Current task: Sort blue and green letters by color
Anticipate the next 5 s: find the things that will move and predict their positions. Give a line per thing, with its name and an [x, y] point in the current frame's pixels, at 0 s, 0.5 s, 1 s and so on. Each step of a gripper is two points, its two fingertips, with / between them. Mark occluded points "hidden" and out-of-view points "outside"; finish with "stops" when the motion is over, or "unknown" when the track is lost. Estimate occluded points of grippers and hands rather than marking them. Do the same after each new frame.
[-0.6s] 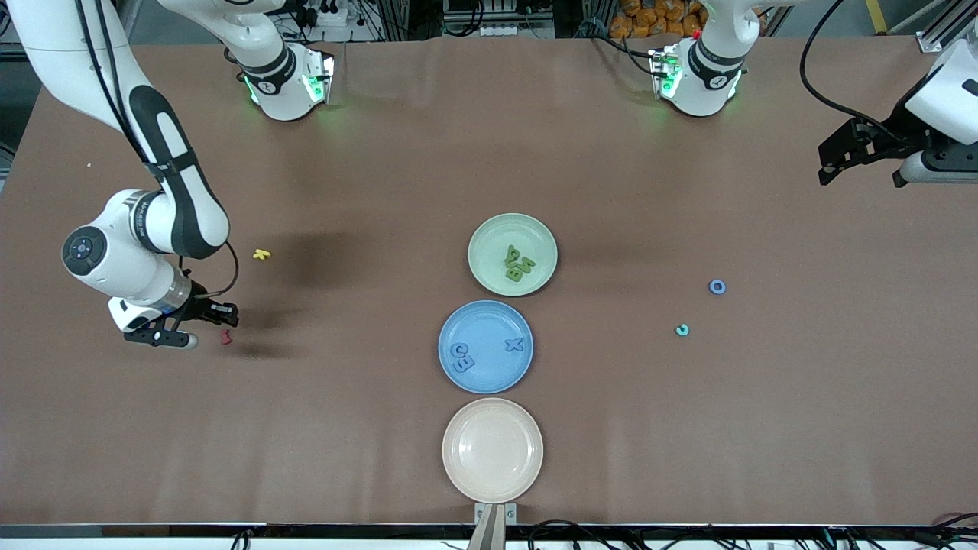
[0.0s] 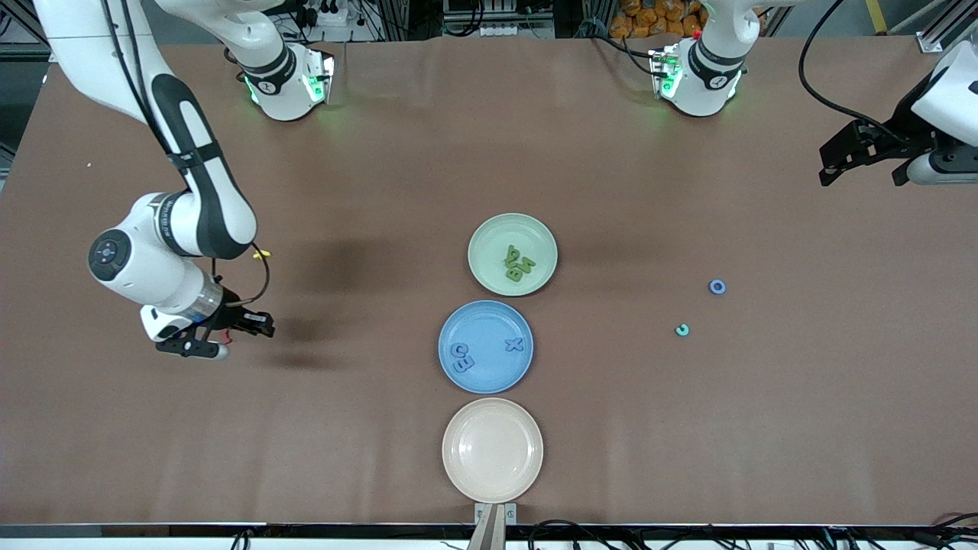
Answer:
small blue letter: [267, 325] [331, 327] [395, 328] [447, 331] [473, 338] [477, 347] stops
robot's right gripper: [259, 331]/[273, 333] [308, 330]/[321, 332] [384, 327]/[398, 329] [442, 340]/[456, 342] [455, 343]/[475, 345] [425, 352]/[464, 355] [331, 368]/[374, 370] [203, 357]/[251, 356] [93, 322]/[147, 321] [51, 272]/[110, 271] [14, 205]/[77, 209]

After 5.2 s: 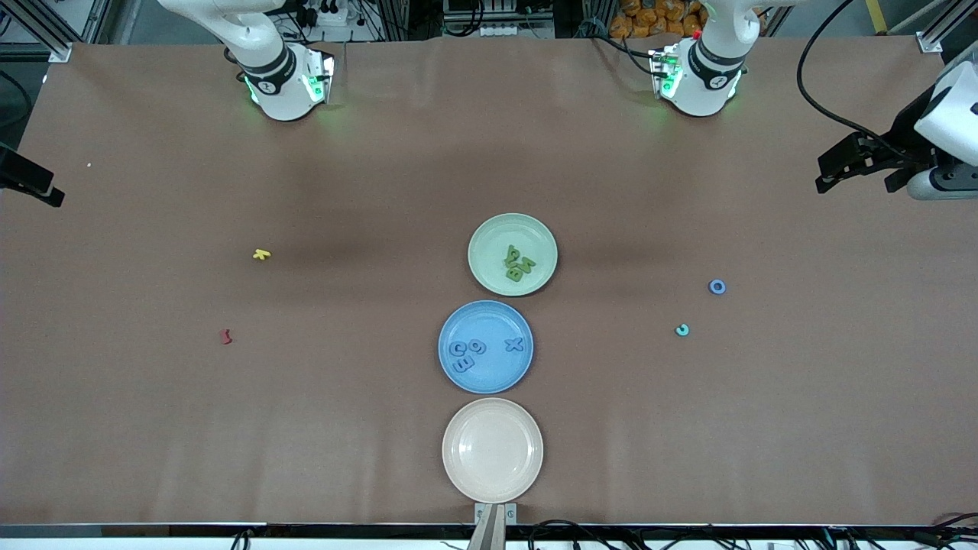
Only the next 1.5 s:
robot's right gripper: outside/[61, 202] [1, 201]/[65, 208] [23, 208]/[85, 216] [27, 212]/[89, 220]

